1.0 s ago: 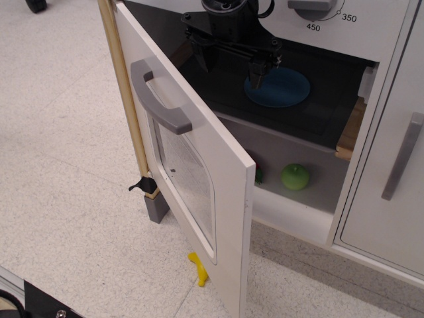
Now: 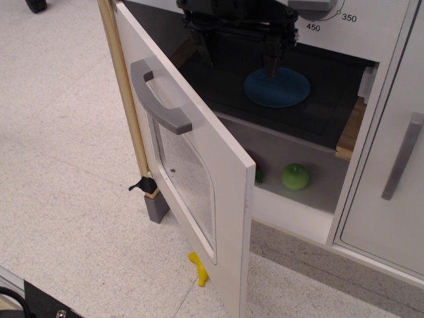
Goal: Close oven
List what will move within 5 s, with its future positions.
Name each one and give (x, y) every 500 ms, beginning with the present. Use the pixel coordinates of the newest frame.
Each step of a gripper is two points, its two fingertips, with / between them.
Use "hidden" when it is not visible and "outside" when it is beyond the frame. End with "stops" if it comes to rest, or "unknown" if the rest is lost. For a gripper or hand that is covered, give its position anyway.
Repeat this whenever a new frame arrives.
white oven door with window and gray handle: (192, 167) (192, 167) (192, 167) (204, 159) (223, 146) (229, 141) (229, 141) (231, 139) (231, 139) (239, 129) (244, 122)
black robot gripper: (212, 67)/(270, 77) (185, 89)/(252, 90) (179, 125)/(242, 117) (211, 129)/(269, 113) (247, 116)/(301, 95) (260, 111)/(321, 89) (248, 107)/(315, 88) (223, 145)/(284, 147) (230, 156)/(282, 166) (253, 142)/(302, 152) (274, 130)/(322, 140)

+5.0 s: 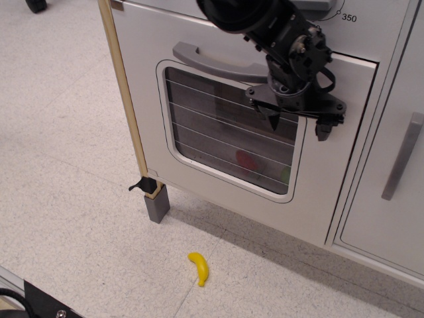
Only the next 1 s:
black robot gripper: (274, 130)/(322, 140) (274, 133)/(323, 143) (266, 136)/(315, 146)

